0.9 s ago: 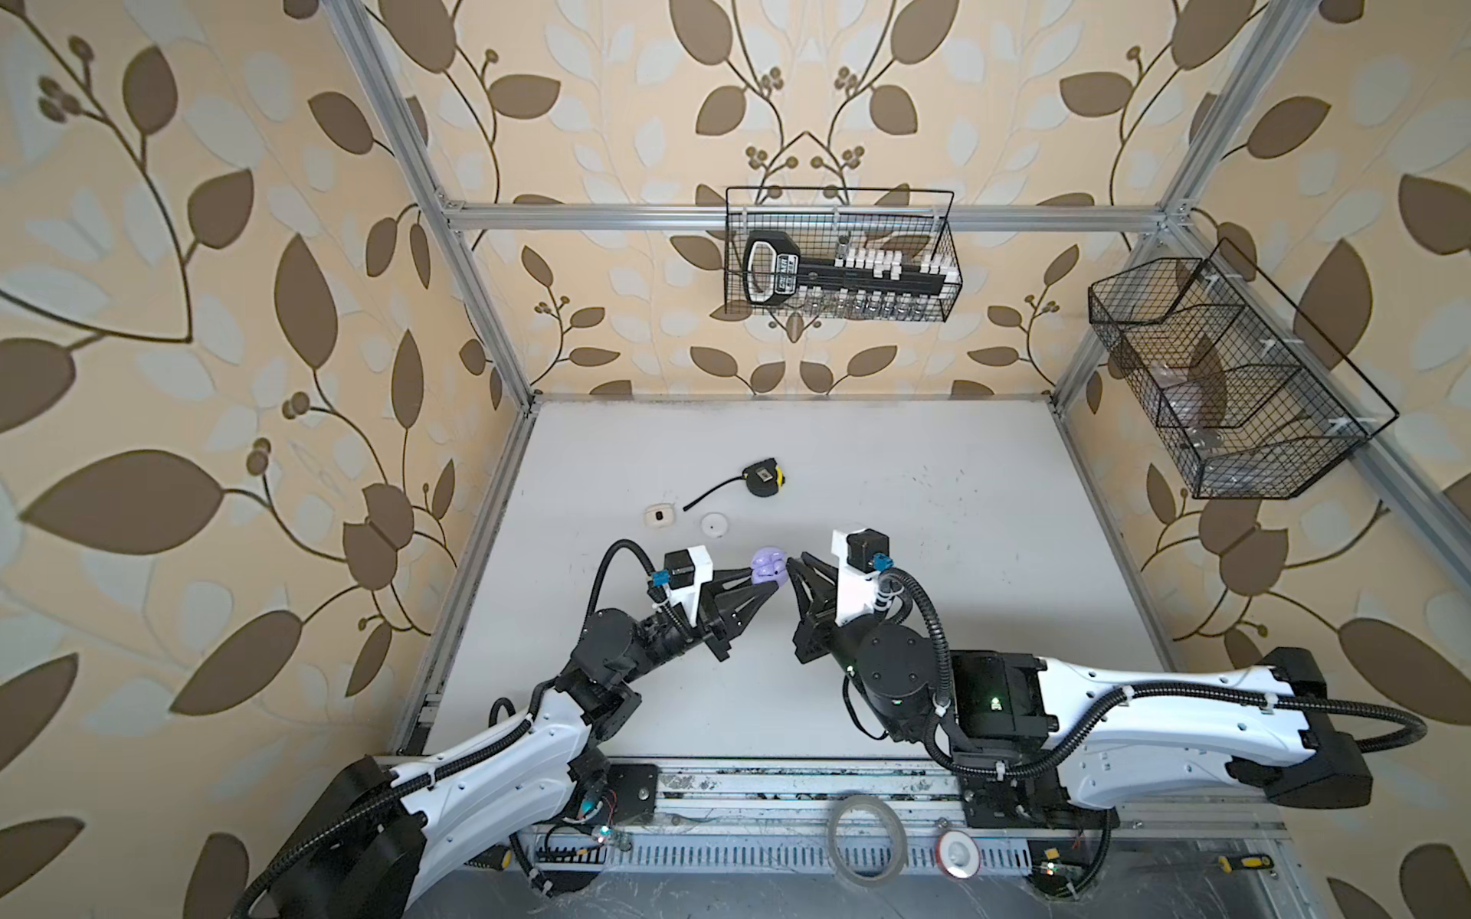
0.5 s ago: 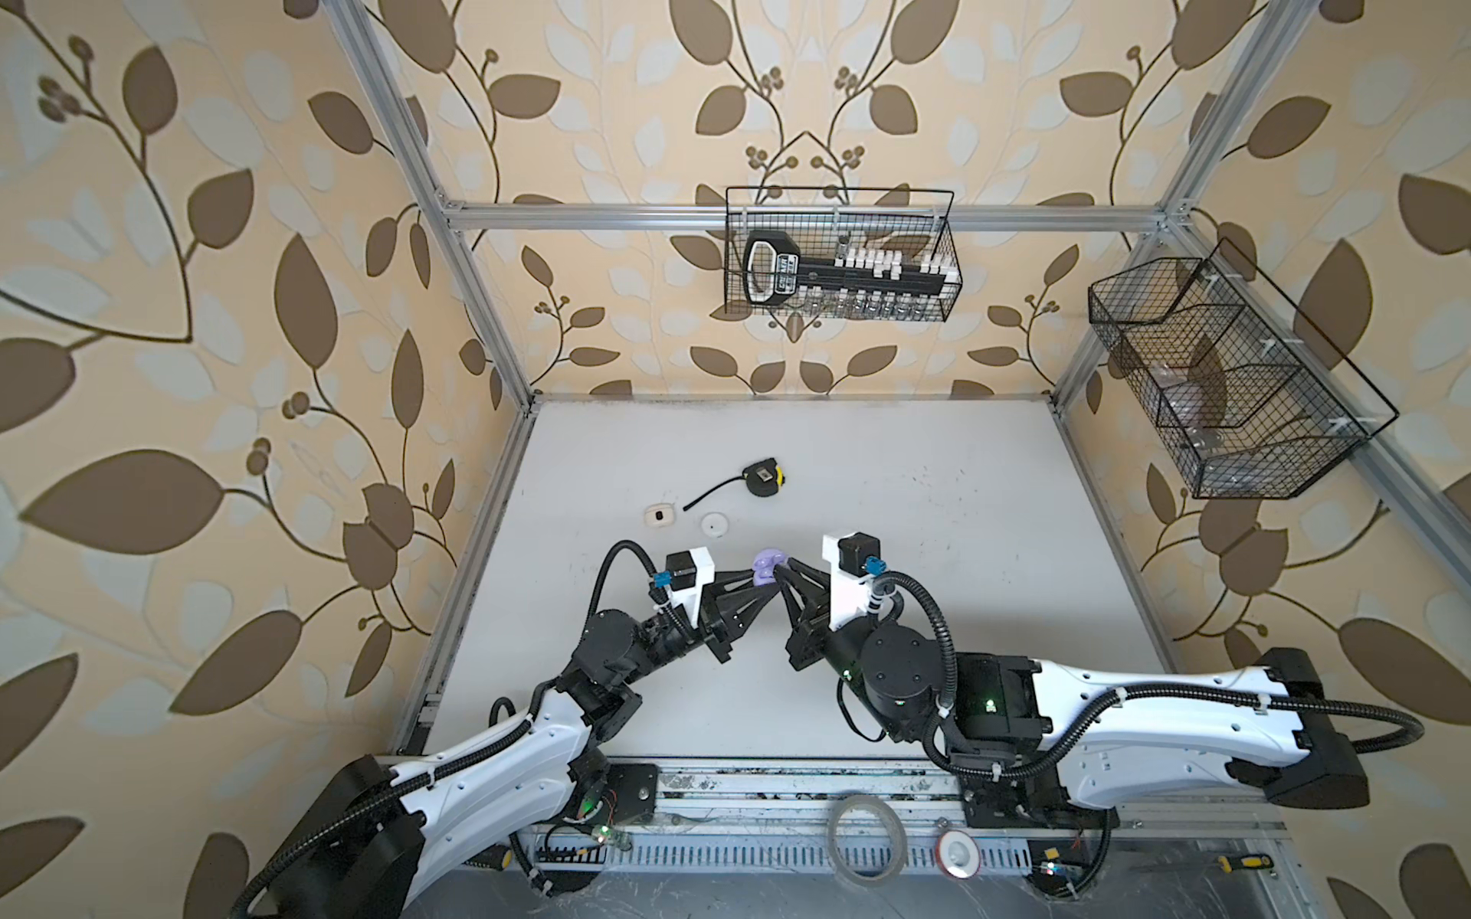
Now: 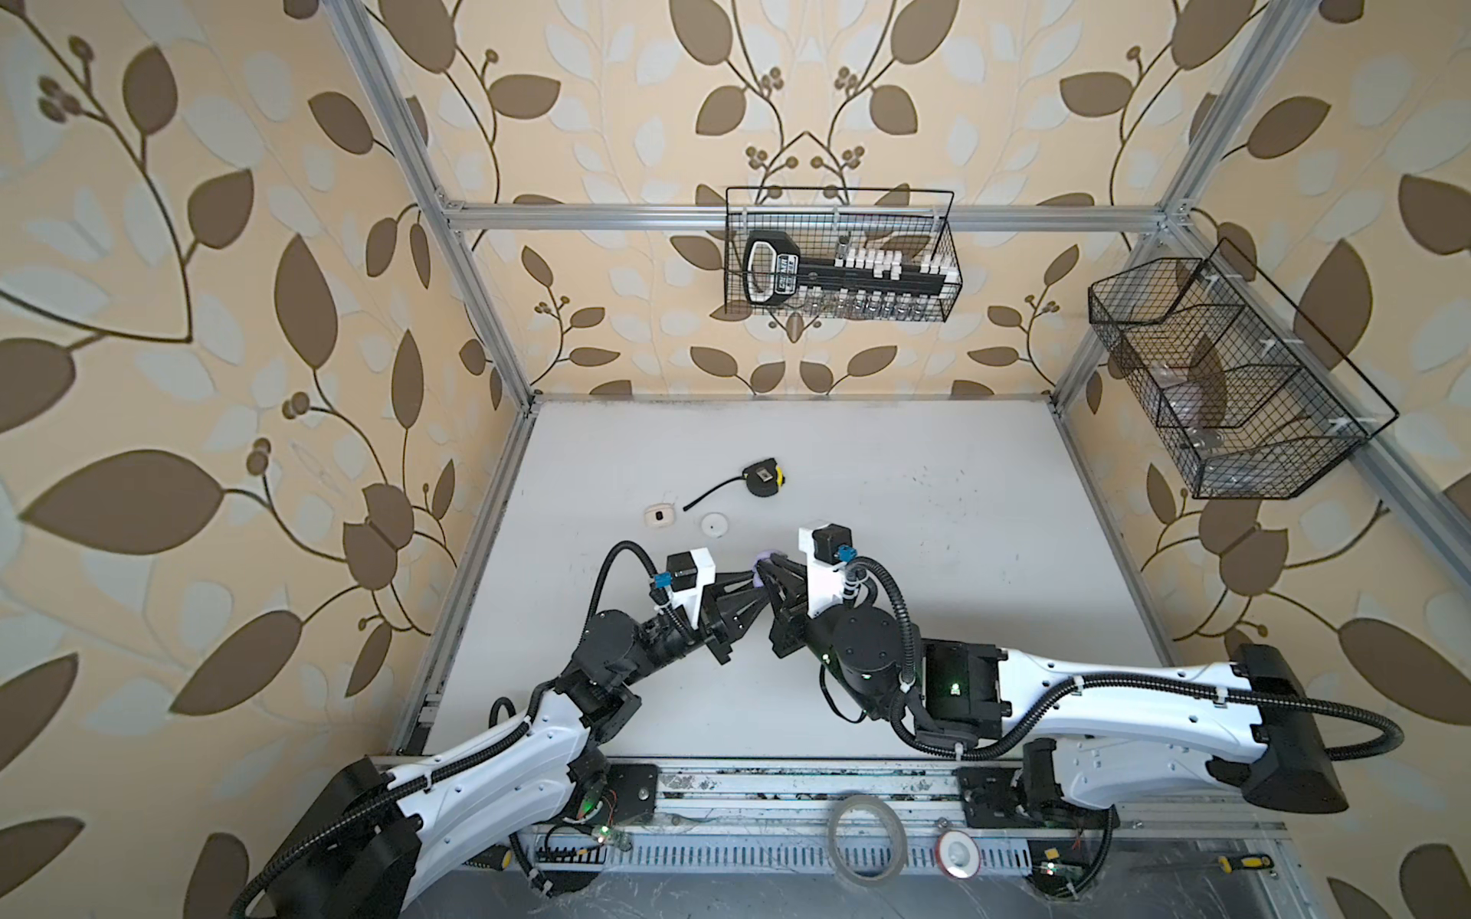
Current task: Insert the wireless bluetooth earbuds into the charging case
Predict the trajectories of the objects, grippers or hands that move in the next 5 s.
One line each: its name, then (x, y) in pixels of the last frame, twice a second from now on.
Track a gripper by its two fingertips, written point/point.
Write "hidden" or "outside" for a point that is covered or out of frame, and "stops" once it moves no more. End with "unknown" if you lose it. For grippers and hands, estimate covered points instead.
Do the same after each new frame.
purple earbud charging case: (765, 570) (764, 568) (761, 569) (757, 570) (759, 568) (764, 570) (771, 582) (779, 602) stops
robot's left gripper: (769, 573)/(776, 585) (766, 572)/(772, 584) (765, 572)/(772, 583) (763, 570)/(770, 582) (760, 574)/(767, 586) (759, 573)/(766, 585) (775, 593)/(780, 608) (786, 619)/(788, 635) stops
robot's right gripper: (762, 563)/(768, 561) (761, 561)/(767, 558) (760, 557)/(766, 554) (757, 555)/(763, 553) (749, 570)/(762, 565) (761, 580)/(793, 565) (838, 522)/(864, 516) (795, 561)/(816, 552) (770, 577)/(789, 566) (781, 587)/(795, 579) (781, 607)/(789, 601)

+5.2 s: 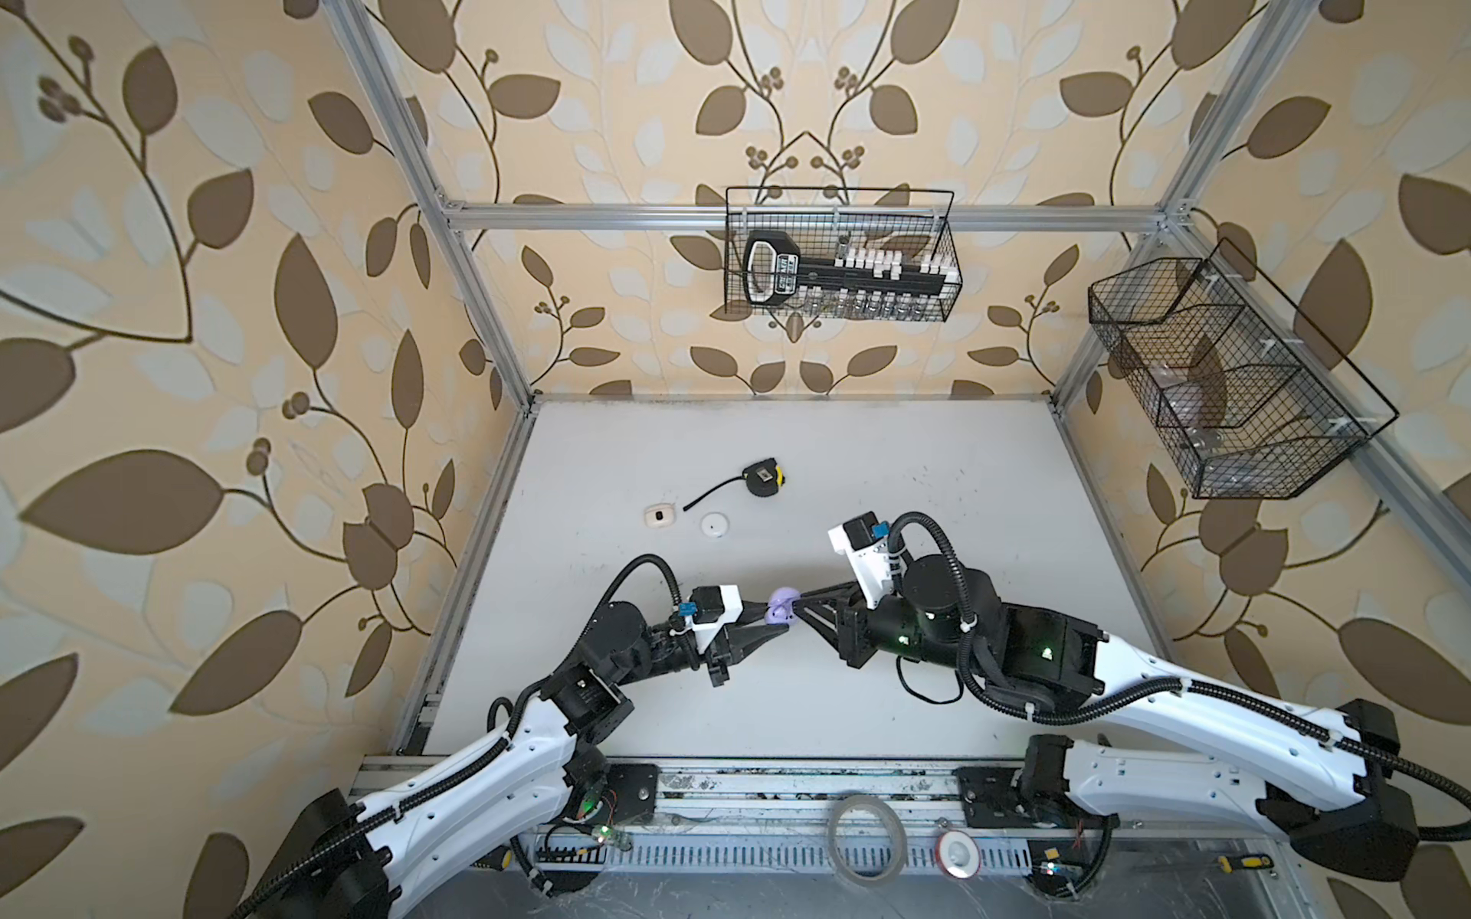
purple earbud charging case: (784, 607) (788, 624) (787, 622) (797, 551) (821, 538) stops
robot's left gripper: (782, 609)/(786, 624) (786, 625)/(788, 641) (783, 625)/(786, 641) (793, 547)/(802, 555) (821, 543)/(829, 544) (822, 549)/(833, 546) (757, 542)/(806, 533) (534, 540)/(595, 512) (551, 553)/(607, 537) stops
robot's right gripper: (795, 606)/(802, 601) (799, 578)/(806, 574) (781, 596)/(788, 591) (890, 524)/(936, 521) (970, 505)/(1029, 528) (976, 518)/(1039, 533) (972, 527)/(1033, 536) stops

